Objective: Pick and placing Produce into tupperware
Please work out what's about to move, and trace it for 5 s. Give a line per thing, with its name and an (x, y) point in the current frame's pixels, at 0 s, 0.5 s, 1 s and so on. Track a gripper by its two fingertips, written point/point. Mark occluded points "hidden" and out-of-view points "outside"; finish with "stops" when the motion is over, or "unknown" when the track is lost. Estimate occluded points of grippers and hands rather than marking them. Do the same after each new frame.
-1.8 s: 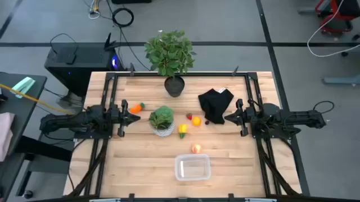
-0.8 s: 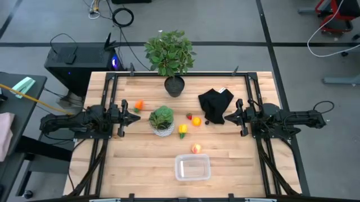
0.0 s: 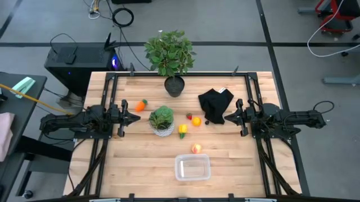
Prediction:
robot's left gripper: (141, 118)/(140, 119) (141, 118)/(140, 119) (141, 118)/(140, 119) (141, 118)/(140, 119) (141, 118)/(140, 119) (139, 116)/(139, 117) (128, 109)/(128, 109) (109, 100)/(108, 101) (102, 85)/(102, 86) (112, 66)/(114, 71) (127, 82)/(129, 88)
robot's right gripper: (224, 118)/(224, 117) (224, 118)/(224, 117) (224, 118)/(224, 117) (224, 118)/(224, 117) (224, 118)/(224, 117) (234, 109)/(234, 108) (260, 95)/(259, 94) (271, 74)/(271, 73) (245, 62)/(245, 62) (221, 70)/(221, 69) (210, 94)/(210, 92)

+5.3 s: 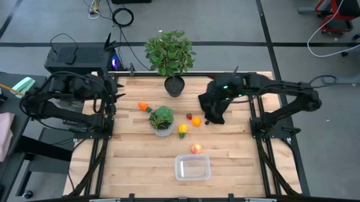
orange fruit: (196, 121) (196, 121) (196, 121) (196, 121) (196, 121) (196, 121) (196, 121) (196, 125) (197, 135) hidden hidden
robot's right gripper: (203, 104)/(204, 97) (207, 117)/(206, 108) (200, 122)/(200, 114) (196, 124)/(197, 111) (197, 129)/(197, 116) (197, 128)/(197, 116) (197, 127)/(197, 117) (196, 125)/(197, 116) (196, 138)/(196, 128) (197, 171)/(196, 161) (188, 170)/(187, 159)

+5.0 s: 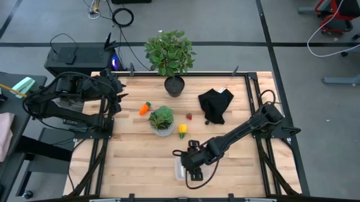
robot's left gripper: (126, 86)/(128, 94) (126, 86)/(128, 94) (126, 86)/(128, 94) (126, 86)/(128, 94) (126, 86)/(128, 94) (126, 86)/(128, 94) (126, 86)/(128, 94) (126, 86)/(128, 94) (127, 87)/(129, 95) (132, 88)/(134, 95) (135, 83)/(138, 90)
robot's right gripper: (188, 170)/(187, 159) (183, 173)/(182, 162) (184, 172)/(182, 161) (186, 172)/(183, 161) (184, 171)/(181, 160) (184, 171)/(181, 160) (184, 171)/(181, 159) (185, 166)/(182, 154) (194, 159)/(193, 147) (207, 135)/(210, 124) (209, 131)/(210, 123)

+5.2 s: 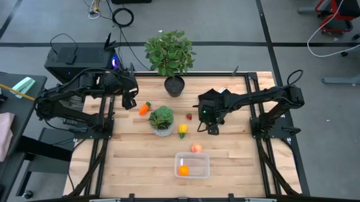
robot's right gripper: (206, 129)/(206, 120) (208, 129)/(205, 121) (208, 127)/(204, 120) (208, 128)/(204, 121) (208, 126)/(205, 121) (207, 125)/(205, 121) (193, 139)/(191, 134) (197, 162)/(195, 157) (202, 174)/(200, 169) stops

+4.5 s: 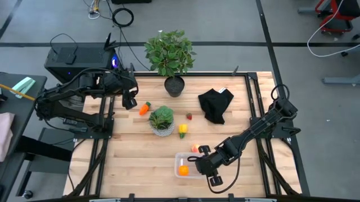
robot's right gripper: (202, 175)/(201, 170) (204, 177)/(202, 170) (195, 160)/(195, 153) (187, 127)/(190, 121) (187, 116)/(192, 112) (186, 120)/(192, 116) (186, 120)/(190, 117) (186, 120)/(190, 117) (185, 127)/(188, 123) (196, 168)/(197, 163) (185, 167)/(186, 161)

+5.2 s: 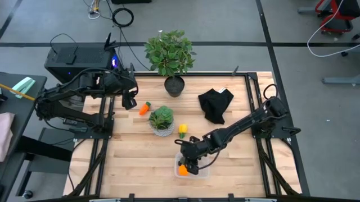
robot's left gripper: (135, 84)/(138, 91) (135, 84)/(137, 91) (135, 84)/(137, 91) (135, 84)/(137, 91) (128, 82)/(132, 87) (128, 92)/(132, 96) (135, 97)/(140, 101) (138, 100)/(146, 105) (141, 104)/(148, 110) (140, 103)/(148, 110) (138, 105)/(146, 113)
robot's right gripper: (183, 163)/(184, 157) (182, 162)/(183, 157) (182, 163)/(183, 157) (183, 161)/(184, 155) (202, 138)/(204, 132) (204, 135)/(207, 129) (202, 141)/(206, 136) stops

